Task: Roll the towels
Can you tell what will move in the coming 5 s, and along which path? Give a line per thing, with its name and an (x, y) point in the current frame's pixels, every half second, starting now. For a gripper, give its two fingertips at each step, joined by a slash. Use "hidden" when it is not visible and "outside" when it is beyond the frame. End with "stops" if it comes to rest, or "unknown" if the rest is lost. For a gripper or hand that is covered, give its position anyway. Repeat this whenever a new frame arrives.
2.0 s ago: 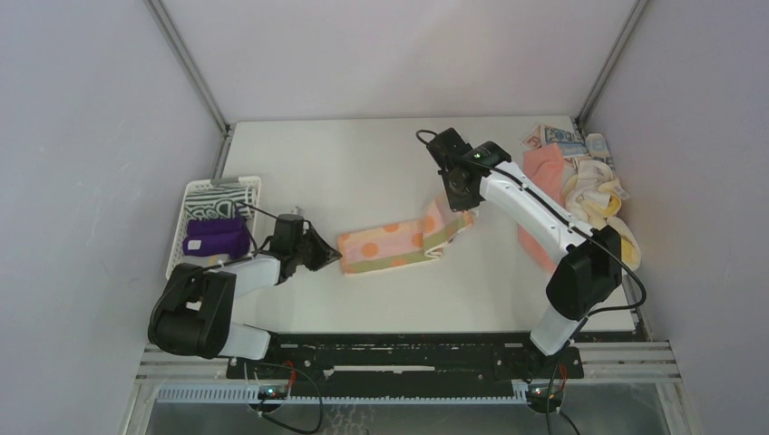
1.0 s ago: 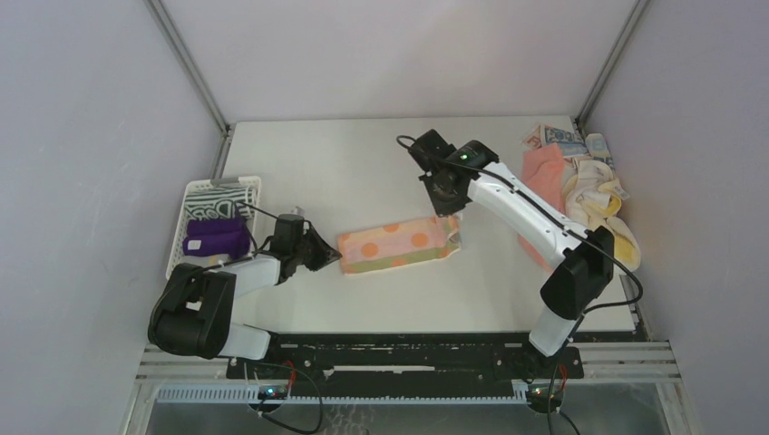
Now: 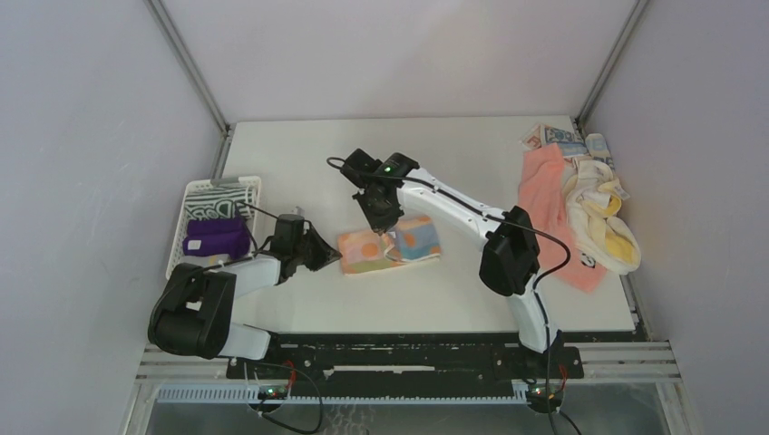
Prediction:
robot's left gripper: (340, 255)/(340, 255) (340, 255)/(340, 255) (341, 255)/(341, 255) (341, 255)/(341, 255) (338, 256)/(340, 254) (319, 253)/(331, 244) (359, 236)/(369, 229) (353, 248)/(359, 242) (344, 236)/(356, 227) (350, 239)/(356, 233) (344, 236)/(354, 226)
robot's right gripper: (381, 233)/(382, 232) (371, 239)/(372, 239) (365, 243)/(366, 242) (362, 245)/(363, 244) (357, 249)/(364, 247) (404, 237)/(413, 236) (409, 233)/(417, 234) (421, 247)/(426, 251) (407, 219)/(412, 223) (401, 214)/(405, 220) (409, 210)/(413, 217)

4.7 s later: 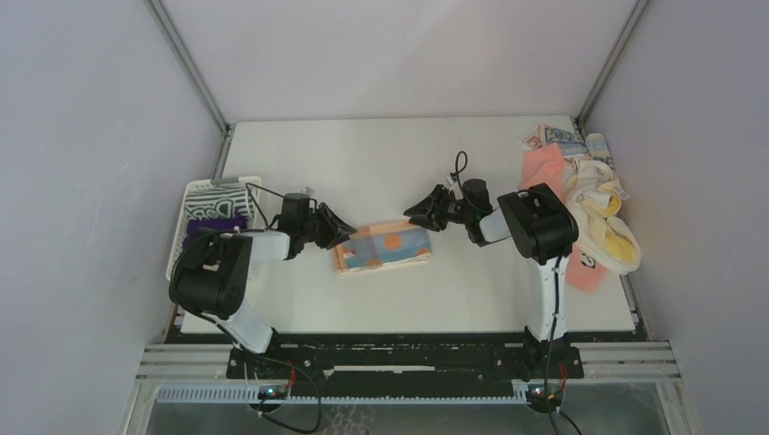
robot's left gripper: (348, 236)/(354, 230) (350, 232)/(361, 224) (353, 259)/(360, 254) (337, 254)/(349, 244) (331, 250)/(338, 246) (336, 232)/(342, 231) (344, 201)/(359, 199) (355, 229)/(368, 226) (378, 208)/(390, 207) (368, 180)/(389, 179) (322, 253)/(346, 242)
robot's right gripper: (406, 212)/(411, 218) (405, 212)/(409, 218) (413, 248)/(417, 254) (417, 243)/(422, 248) (399, 225)/(405, 225) (398, 274)/(404, 273) (390, 263)/(398, 261) (398, 267)/(404, 268) (381, 280)/(386, 281) (382, 268)/(393, 263) (394, 283)/(402, 266)

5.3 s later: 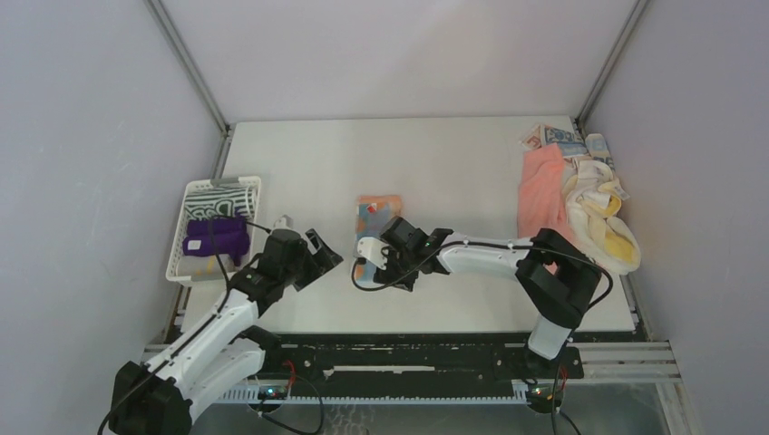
robot's left gripper: (318, 273)/(340, 258) (318, 279)/(338, 260) (323, 283)/(338, 264) (333, 275)/(335, 272) (333, 275)/(335, 273) (333, 276)/(334, 274) (333, 276)/(335, 274) (333, 276)/(334, 274) (334, 269)/(336, 266) (329, 260)/(339, 247) (341, 282)/(349, 271)
robot's right gripper: (395, 286)/(397, 267) (386, 280)/(386, 275) (366, 291)/(367, 287) (362, 302)/(366, 285) (358, 296)/(361, 282) (362, 295)/(366, 273) (358, 303)/(361, 282) (362, 300)/(364, 289) (366, 288)/(366, 288) (380, 282)/(380, 282) (384, 273)/(384, 273)

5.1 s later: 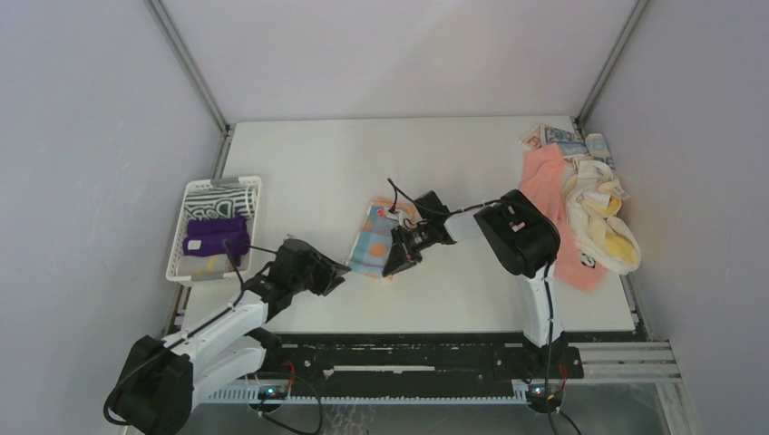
robot's left gripper: (343, 277)/(348, 269) (347, 277)/(351, 270) (350, 272)/(355, 265) (354, 268)/(359, 261) (359, 265)/(364, 257) (362, 264)/(367, 256) (361, 263)/(367, 256) stops
robot's right gripper: (384, 273)/(384, 273) (383, 272)/(384, 272) (384, 272)/(384, 272) (383, 273)/(385, 273) (373, 276)/(382, 259) (380, 281)/(385, 263) (383, 273)/(387, 258) (379, 269)/(380, 267) (377, 269)/(378, 268) (378, 276)/(387, 264) (373, 284)/(380, 267)

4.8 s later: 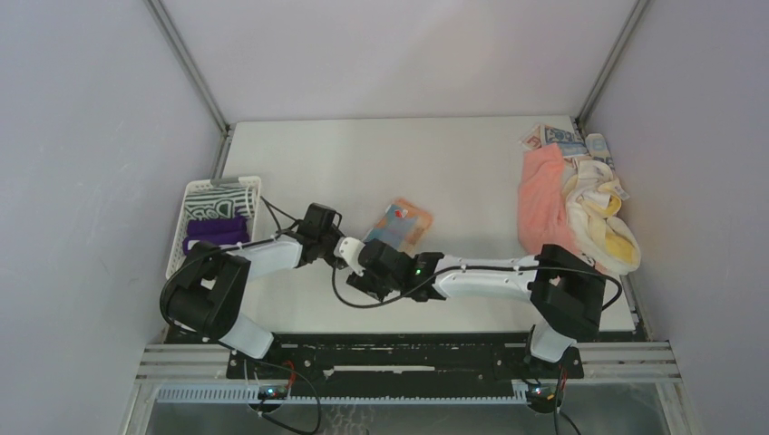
robot's left gripper: (356, 260)/(361, 255) (356, 260)/(361, 255) (356, 260)/(360, 255) (343, 264)/(354, 252) (337, 263)/(354, 244) (353, 273)/(367, 258) (364, 262)/(373, 252) (372, 258)/(380, 250) (373, 257)/(380, 249) (373, 257)/(381, 249) (363, 261)/(374, 248)
robot's right gripper: (369, 283)/(377, 266) (380, 285)/(385, 271) (378, 277)/(382, 266) (380, 271)/(381, 270) (387, 271)/(387, 271) (389, 270)/(390, 270) (390, 269)/(391, 270) (387, 261)/(395, 257) (385, 278)/(394, 262) (392, 271)/(397, 259) (387, 268)/(388, 267)

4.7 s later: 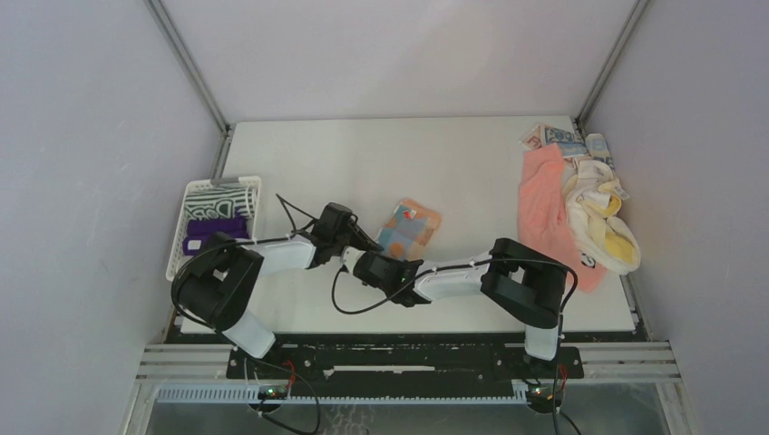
robot's left gripper: (372, 258)/(380, 249) (353, 268)/(368, 249) (353, 271)/(369, 252) (367, 266)/(381, 249) (380, 258)/(380, 257) (375, 259)/(376, 258) (374, 260)/(375, 258) (374, 260)/(375, 259) (374, 260)/(375, 259) (373, 260)/(375, 258) (359, 261)/(370, 252)
robot's right gripper: (391, 268)/(393, 263) (383, 271)/(384, 270) (393, 271)/(393, 271) (393, 269)/(394, 270) (392, 271)/(394, 272) (383, 283)/(396, 268) (386, 288)/(396, 272) (381, 290)/(388, 275) (390, 285)/(395, 274) (391, 280)/(397, 269) (390, 270)/(392, 268)

